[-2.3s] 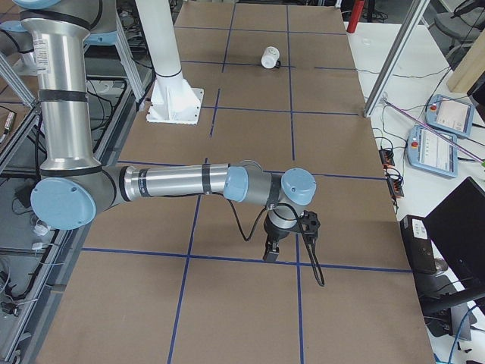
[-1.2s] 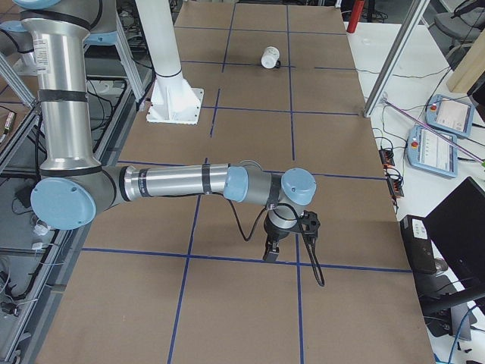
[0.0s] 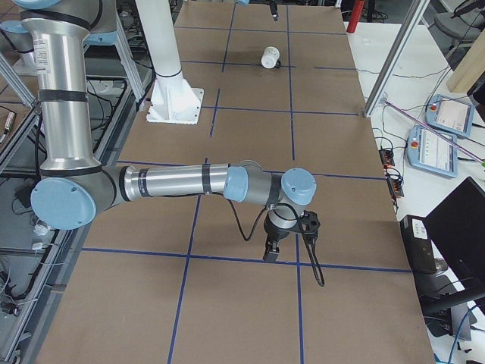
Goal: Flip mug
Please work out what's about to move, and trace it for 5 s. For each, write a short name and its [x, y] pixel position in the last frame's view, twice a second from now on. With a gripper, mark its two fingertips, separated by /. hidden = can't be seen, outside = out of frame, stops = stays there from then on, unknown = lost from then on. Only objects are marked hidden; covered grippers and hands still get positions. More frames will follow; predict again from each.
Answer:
white mug: [271, 58] [271, 58] [270, 58] [270, 58] [272, 60] [275, 63] [277, 65] [275, 76] [273, 88] [270, 97] [264, 101]
right gripper: [275, 20]/[277, 17] [275, 36]/[276, 33] [273, 49]/[274, 45] [268, 52]/[269, 50] [271, 56]/[271, 53] [275, 59]/[274, 57] [279, 62]/[278, 60] [278, 76]/[276, 74] [276, 91]/[275, 89] [272, 103]/[271, 99] [263, 106]/[264, 102]

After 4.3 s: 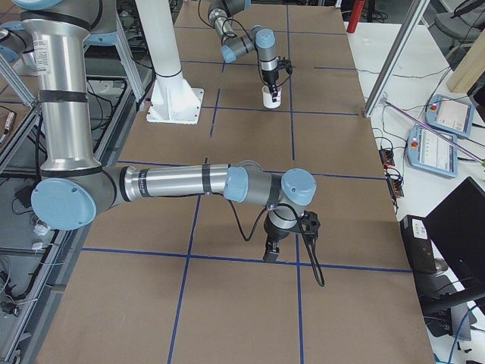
white mug: [271, 96] [266, 100] [262, 102] stops
right gripper: [274, 102]/[274, 99] [266, 105]/[266, 101] [263, 97]/[264, 94] [276, 61]/[276, 57] [289, 24]/[289, 21] outside outside outside outside outside outside

